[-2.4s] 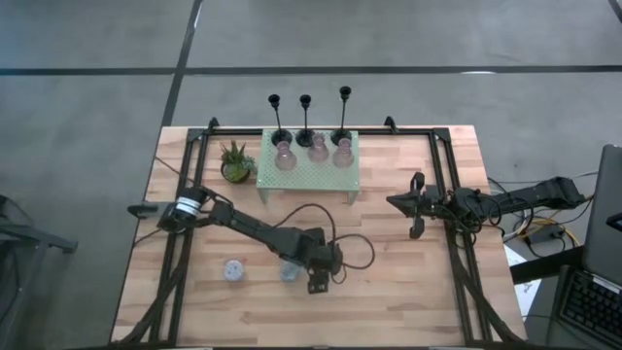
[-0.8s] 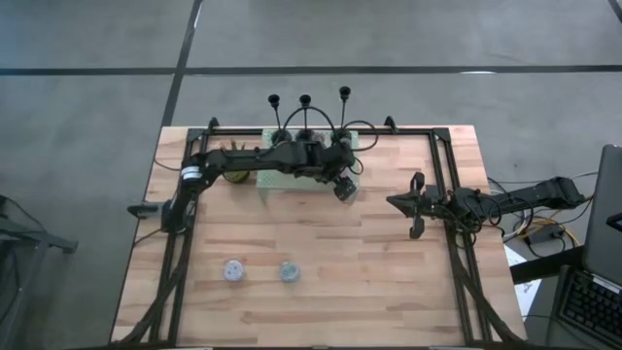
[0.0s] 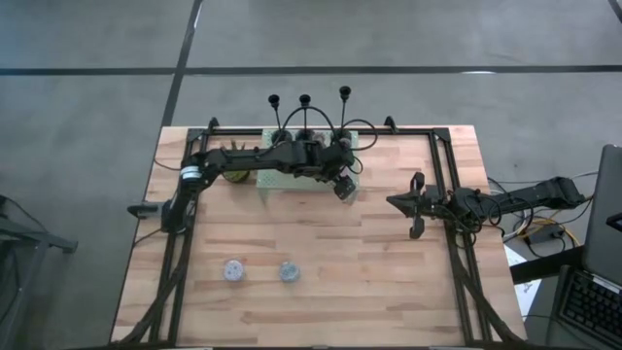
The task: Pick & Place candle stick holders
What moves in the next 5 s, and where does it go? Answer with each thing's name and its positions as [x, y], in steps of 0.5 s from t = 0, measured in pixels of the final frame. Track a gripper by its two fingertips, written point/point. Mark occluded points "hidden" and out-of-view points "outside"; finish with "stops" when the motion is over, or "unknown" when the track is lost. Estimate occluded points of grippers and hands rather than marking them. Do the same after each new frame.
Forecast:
robot's left gripper: [333, 164]/[346, 179] [334, 161]/[348, 179] [337, 157]/[350, 175] [318, 180]/[327, 203] [294, 244]/[298, 270] [283, 260]/[287, 284] [288, 263]/[292, 286] [291, 263]/[295, 287] [294, 264]/[297, 282] [298, 255]/[301, 275] [313, 210]/[316, 230]

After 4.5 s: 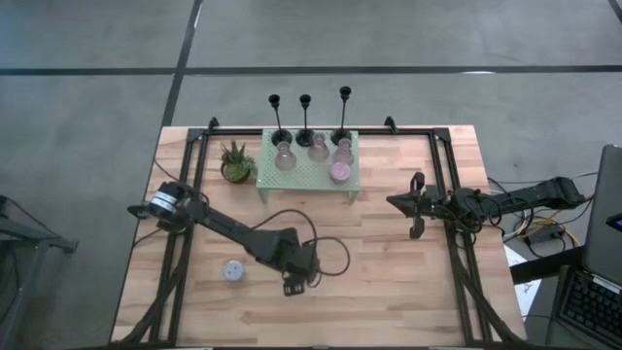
robot's left gripper: [298, 255]/[301, 275] [313, 210]/[316, 230] [311, 166]/[319, 183] [312, 161]/[322, 176] [311, 160]/[322, 176] [311, 159]/[322, 177] [316, 154]/[327, 172] [303, 182]/[312, 203] [282, 222]/[287, 247] [245, 242]/[254, 265] [230, 258]/[240, 275]

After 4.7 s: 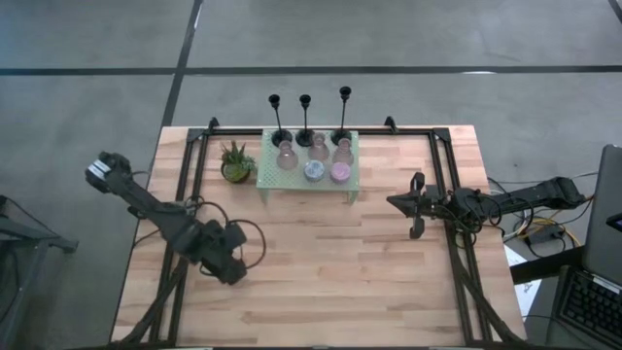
lavender candle tin: hidden hidden hidden hidden hidden hidden hidden [278, 203] [285, 174] hidden hidden
robot's left gripper: [234, 246]/[245, 266] [233, 264]/[244, 281] [235, 265]/[246, 281] [232, 269]/[242, 285] [231, 269]/[242, 286] [233, 269]/[242, 284] [252, 257]/[259, 273] [275, 206]/[284, 221] [280, 170]/[292, 181] stops

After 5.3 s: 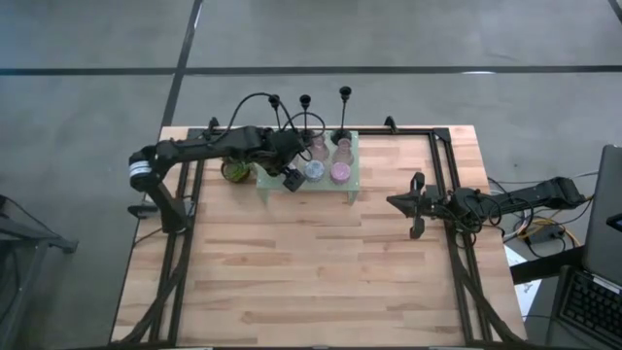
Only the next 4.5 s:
robot's left gripper: [281, 166]/[295, 179] [281, 165]/[296, 179] [285, 161]/[300, 175] [292, 169]/[302, 181] [307, 205]/[307, 205] [281, 224]/[281, 226] [261, 214]/[261, 216] [253, 210]/[253, 212] stops

